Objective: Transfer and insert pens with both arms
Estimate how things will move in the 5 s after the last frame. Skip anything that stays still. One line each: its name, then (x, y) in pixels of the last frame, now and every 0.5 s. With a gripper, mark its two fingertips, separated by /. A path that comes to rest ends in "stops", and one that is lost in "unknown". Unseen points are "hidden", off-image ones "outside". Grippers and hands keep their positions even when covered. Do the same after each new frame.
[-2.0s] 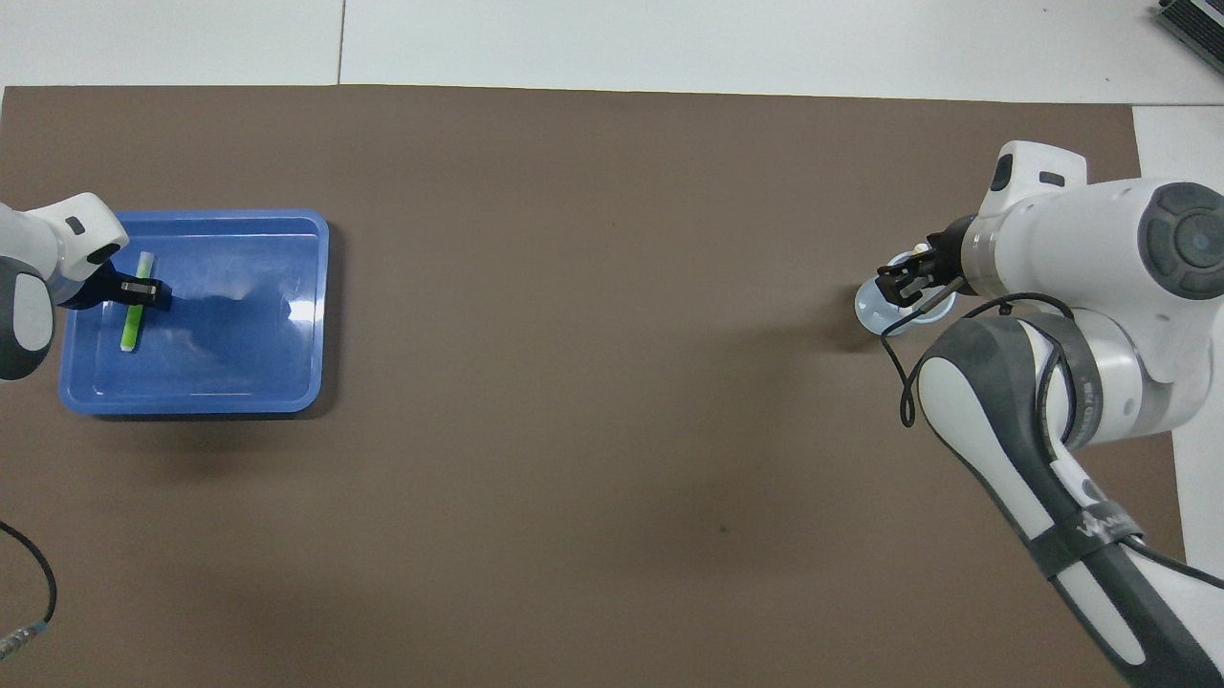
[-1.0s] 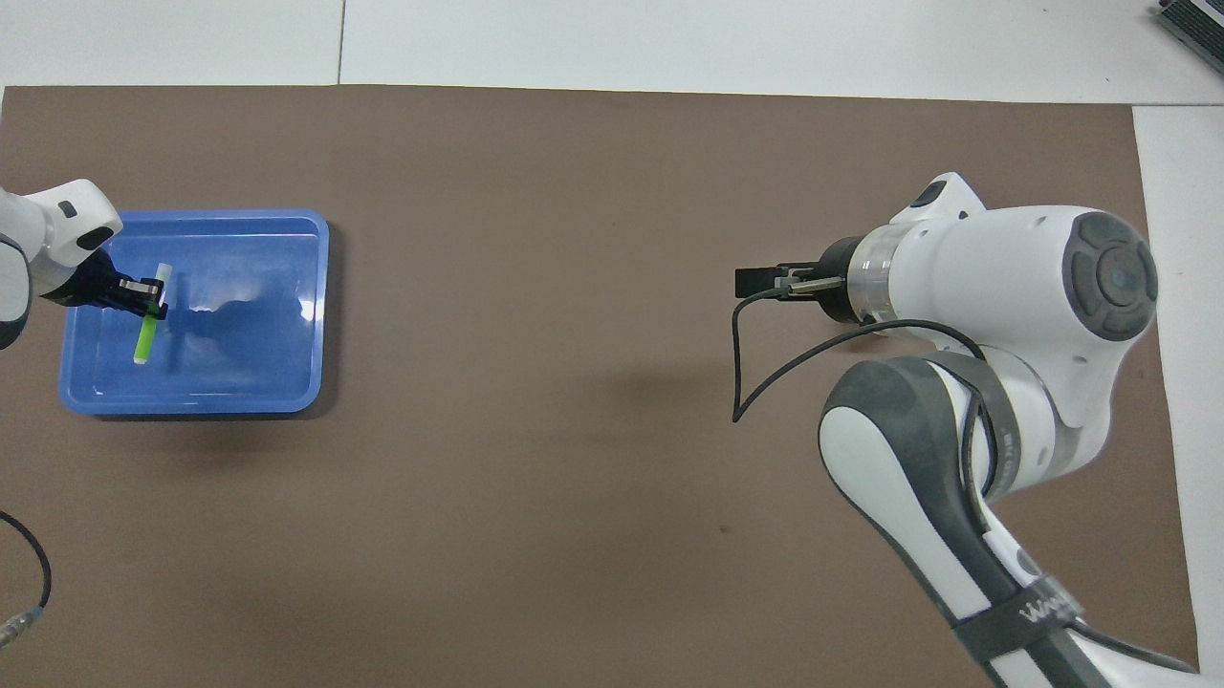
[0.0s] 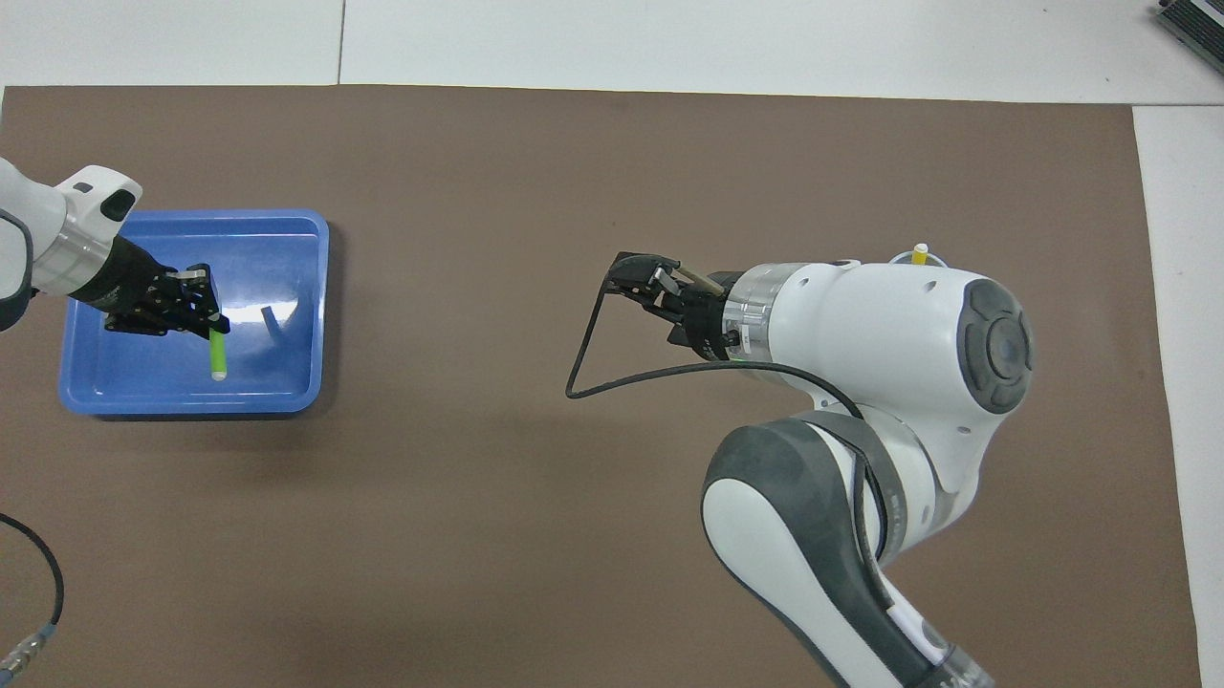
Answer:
green pen: (214, 336) (277, 347) (337, 355) (395, 355) (471, 354) (495, 349) stops
robot's left gripper: (232, 326)/(221, 332) (281, 336)/(270, 345) (344, 350)/(335, 361) (404, 348)/(397, 361) (471, 348)/(466, 361) (502, 341)/(497, 355) (501, 339)/(497, 353) (501, 339)/(496, 353) (499, 338)/(495, 352) (499, 338)/(495, 352) (474, 291)/(452, 362)
robot's right gripper: (664, 332)/(606, 280) (635, 334)/(596, 263) (616, 341)/(577, 271) (570, 351)/(537, 302) (533, 364)/(501, 321) (530, 366)/(498, 324) (539, 360)/(507, 321) (537, 354)/(512, 325) (529, 346)/(520, 335) stops

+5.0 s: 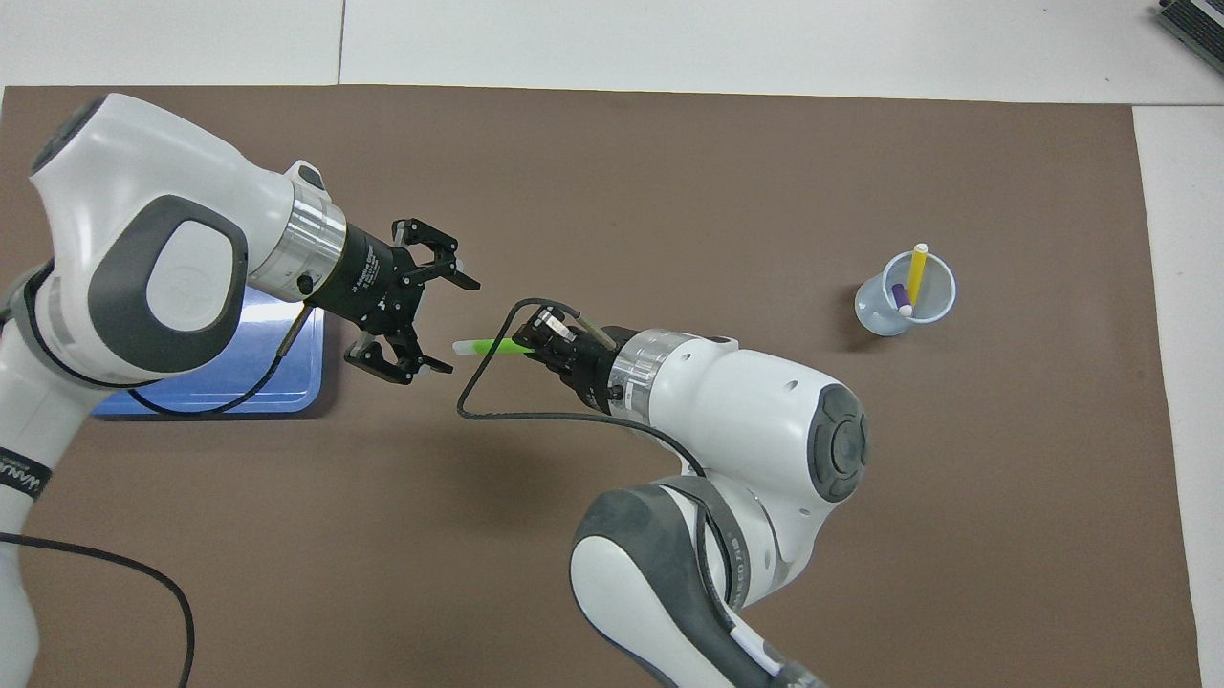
green pen: (499, 346) (578, 327) (738, 288) (846, 261) (935, 248) (938, 268) (930, 284) (920, 289) stops
robot's left gripper: (477, 293)/(455, 363) (430, 263)/(388, 339) (366, 258)/(289, 307) (269, 263)/(170, 281) (221, 276)/(110, 269) (176, 283)/(62, 275) (173, 304)/(59, 294) (134, 325)/(20, 322) (141, 328)/(27, 325) (153, 330)/(39, 324) (172, 337)/(60, 328)
robot's right gripper: (529, 346)/(520, 336) (607, 321)/(596, 314) (756, 275)/(742, 276) (861, 242)/(847, 251) (967, 223)/(955, 234) (960, 252)/(948, 262) (953, 266)/(940, 276) (987, 243)/(932, 278) (1019, 243)/(943, 287) (1062, 283)/(970, 323) (1060, 314)/(961, 345)

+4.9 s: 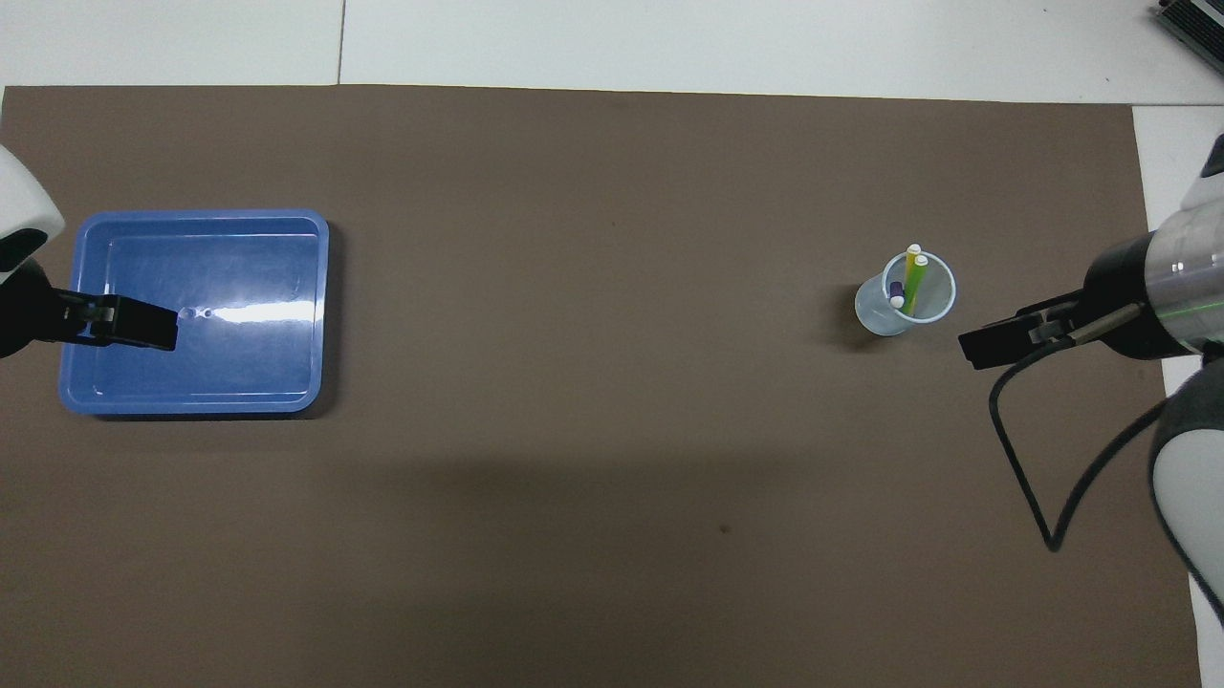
robot's left gripper: (164, 335)/(51, 327) (189, 342)/(76, 330) (186, 342)/(74, 331) (184, 342)/(72, 331) stops
robot's right gripper: (1066, 312)/(969, 346) (1037, 307)/(939, 339) (1046, 290)/(948, 320) stops

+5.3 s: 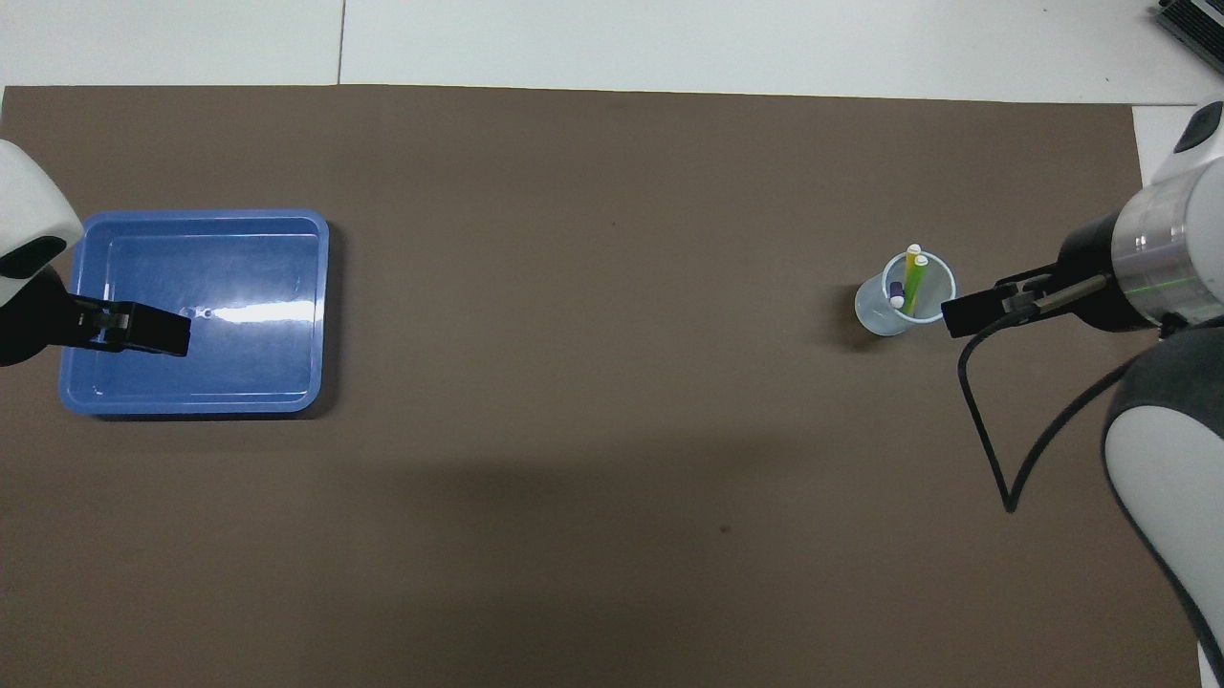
robot's left gripper: (177, 341)/(64, 332) (177, 341)/(64, 332) (177, 341)/(64, 332) (175, 363)/(62, 354) (175, 364)/(62, 355) (175, 364)/(62, 355) (174, 365)/(61, 356) (168, 364)/(54, 357) (163, 364)/(50, 357) (149, 364)/(36, 358) (147, 365)/(34, 359)

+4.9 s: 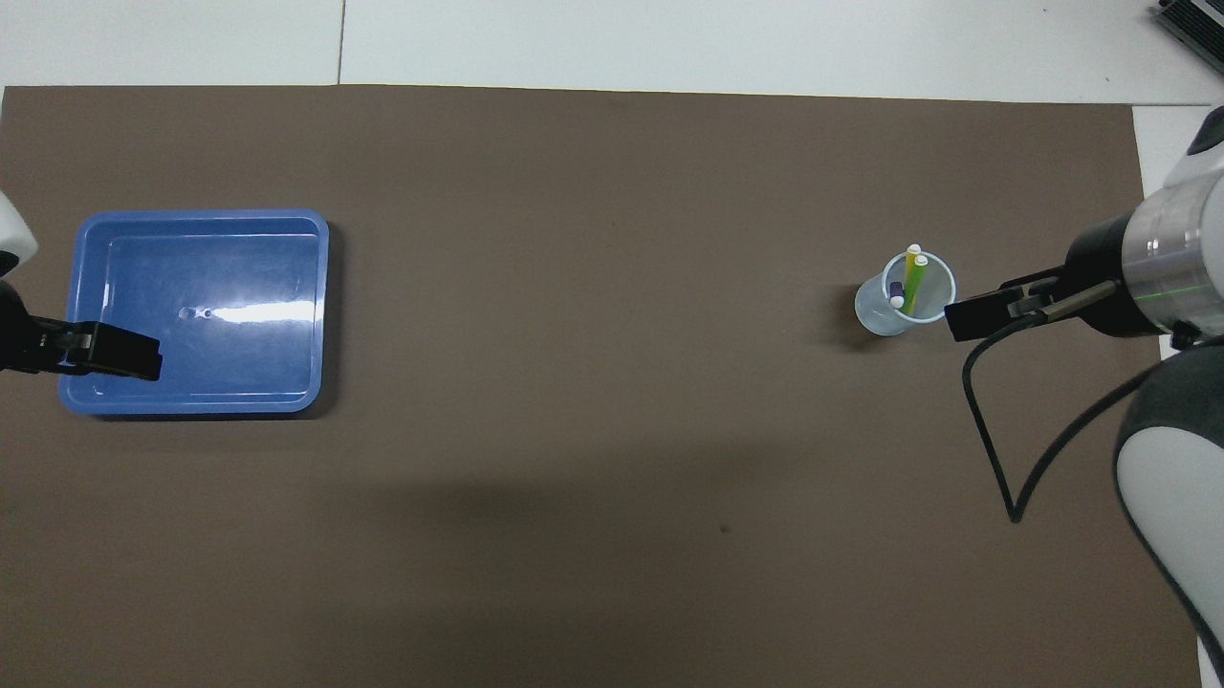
robot's right gripper: (1057, 287)/(956, 318) (1057, 287)/(956, 318) (1054, 287)/(954, 318) (1027, 290)/(927, 326) (1026, 290)/(927, 326) (1093, 284)/(991, 310) (1084, 285)/(982, 312) (1094, 285)/(993, 311) stops

